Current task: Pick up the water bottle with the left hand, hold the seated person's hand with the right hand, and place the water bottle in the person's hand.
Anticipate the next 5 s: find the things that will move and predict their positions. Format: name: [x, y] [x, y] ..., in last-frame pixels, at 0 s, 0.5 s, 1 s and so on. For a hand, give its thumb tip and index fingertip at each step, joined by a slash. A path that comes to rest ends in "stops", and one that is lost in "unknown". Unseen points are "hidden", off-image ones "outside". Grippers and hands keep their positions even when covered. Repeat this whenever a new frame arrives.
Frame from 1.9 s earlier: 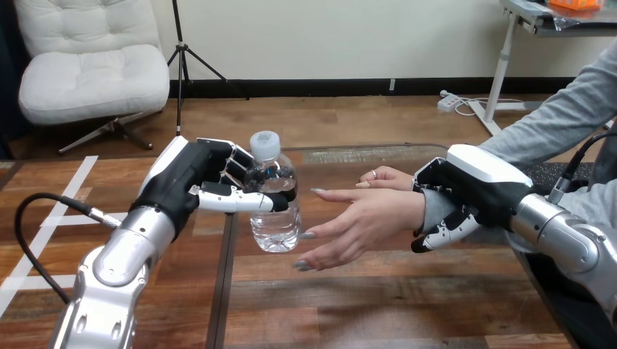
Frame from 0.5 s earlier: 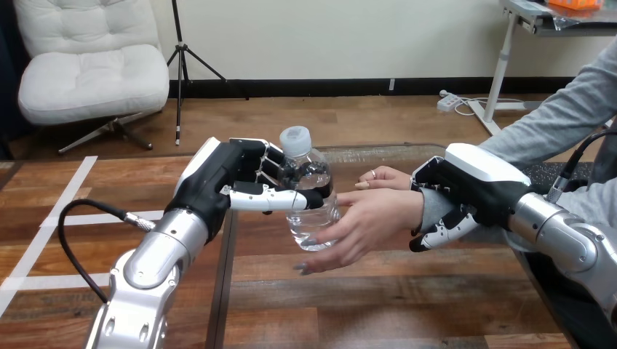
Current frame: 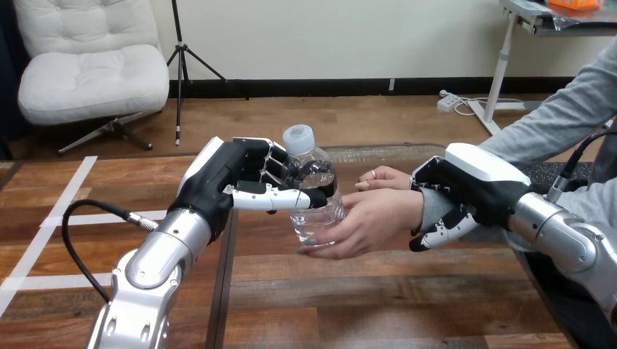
clear water bottle with black band: [311, 189] [313, 188] [314, 187] [317, 188] [319, 187] [321, 184] [324, 182] stops
left robot hand: [326, 199]/[300, 166] [327, 199]/[301, 165] [328, 199]/[302, 165] [330, 199]/[305, 165] [332, 198]/[307, 163] [333, 196]/[309, 157] [334, 193]/[311, 151] [333, 183]/[310, 142] [331, 164]/[303, 127] [321, 144]/[295, 117] [307, 124]/[285, 112]
human hand on the left: [334, 201]/[310, 239] [335, 202]/[310, 235] [336, 202]/[313, 234] [338, 202]/[314, 234] [340, 201]/[315, 233] [342, 200]/[315, 230] [343, 198]/[316, 227] stops

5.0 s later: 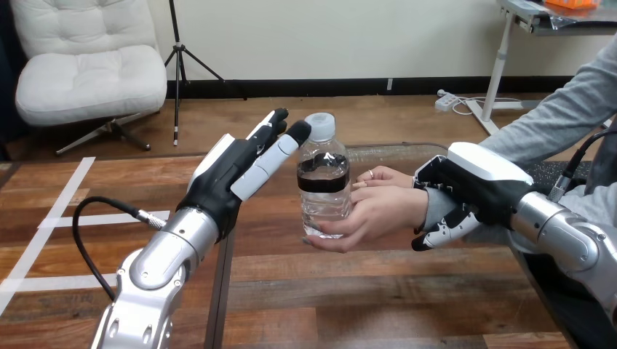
clear water bottle with black band: [323, 179] [323, 179] [323, 178] [322, 176] [324, 179] [328, 184] [331, 188] [335, 191] [338, 194] [342, 196] [346, 196]
left robot hand: [307, 124]/[285, 112] [297, 116]/[280, 105] [288, 109]/[275, 99] [286, 109]/[275, 100] [286, 109]/[276, 101] [286, 109]/[277, 100] [272, 105]/[274, 96] [255, 101]/[269, 91] [239, 103]/[263, 93] [225, 136]/[250, 127] [217, 174]/[238, 164]
right robot hand: [414, 245]/[416, 189] [413, 245]/[416, 189] [413, 246]/[415, 188] [410, 250]/[411, 186] [400, 243]/[399, 187] [391, 233]/[393, 183] [402, 203]/[395, 163] [418, 168]/[398, 139] [433, 142]/[400, 121] [442, 154]/[394, 134] [442, 175]/[390, 157]
human hand on the left: [343, 197]/[315, 225] [343, 196]/[315, 224] [342, 196]/[315, 223] [342, 193]/[314, 218] [345, 197]/[314, 219] [347, 202]/[317, 223] [350, 205]/[320, 226] [353, 209]/[324, 228] [357, 213]/[328, 231] [360, 215]/[331, 234] [363, 217]/[334, 234]
human hand on the right: [352, 186]/[358, 179] [352, 186]/[358, 179] [352, 186]/[358, 179] [352, 186]/[357, 179] [353, 186]/[357, 179] [354, 186]/[358, 179] [356, 186]/[360, 179] [358, 186]/[361, 178] [361, 186]/[362, 178] [365, 188]/[365, 178] [369, 188]/[367, 177]

